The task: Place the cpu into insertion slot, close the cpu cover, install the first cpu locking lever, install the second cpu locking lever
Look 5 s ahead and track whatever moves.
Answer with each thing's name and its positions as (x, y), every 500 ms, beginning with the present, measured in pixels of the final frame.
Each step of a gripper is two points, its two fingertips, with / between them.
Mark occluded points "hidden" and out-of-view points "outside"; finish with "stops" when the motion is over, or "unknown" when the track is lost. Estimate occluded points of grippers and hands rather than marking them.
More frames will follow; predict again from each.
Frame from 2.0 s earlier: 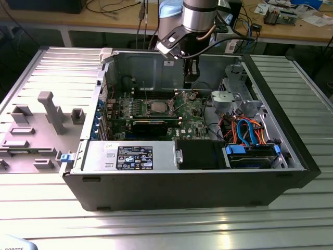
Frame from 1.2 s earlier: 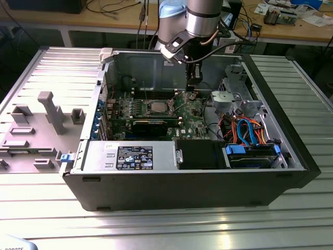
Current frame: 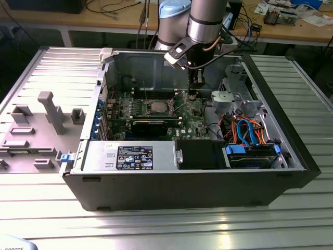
gripper: (192, 94)/(191, 94) (192, 96)/(192, 96) (192, 96)/(192, 96) (192, 96)/(192, 96) (191, 97)/(191, 97) (190, 97)/(190, 97) (189, 97)/(189, 97) (188, 97)/(188, 97) (186, 97)/(186, 97) (184, 97)/(184, 97) (183, 97)/(183, 97)

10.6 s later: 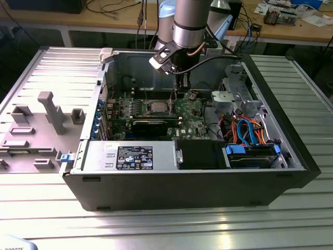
gripper: (179, 97)/(179, 97) (179, 97)/(179, 97) (178, 97)/(178, 97) (177, 97)/(177, 97) (177, 97)/(177, 97) (176, 97)/(176, 97) (176, 97)/(176, 97) (175, 98)/(175, 97) (175, 98)/(175, 98) (173, 98)/(172, 98) (168, 99)/(168, 99)

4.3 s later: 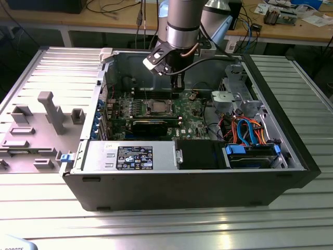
metal CPU socket cover: (169, 98) (168, 98) (167, 98) (165, 99) (163, 99) (162, 101) (161, 102) (160, 103) (159, 105) stops
gripper: (174, 98)/(174, 98) (170, 99)/(170, 98) (168, 100)/(168, 100) (164, 100)/(164, 100) (160, 101)/(160, 101) (158, 101)/(158, 101) (154, 102)/(154, 102) (153, 104)/(153, 104) stops

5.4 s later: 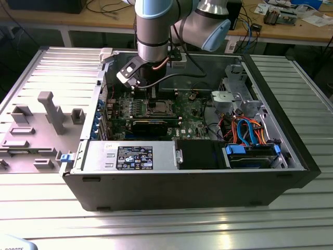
gripper: (152, 106)/(152, 106) (152, 106)/(152, 106) (152, 106)/(152, 106) (151, 106)/(151, 106) (151, 107)/(151, 106) (151, 106)/(151, 106) (158, 106)/(158, 106) stops

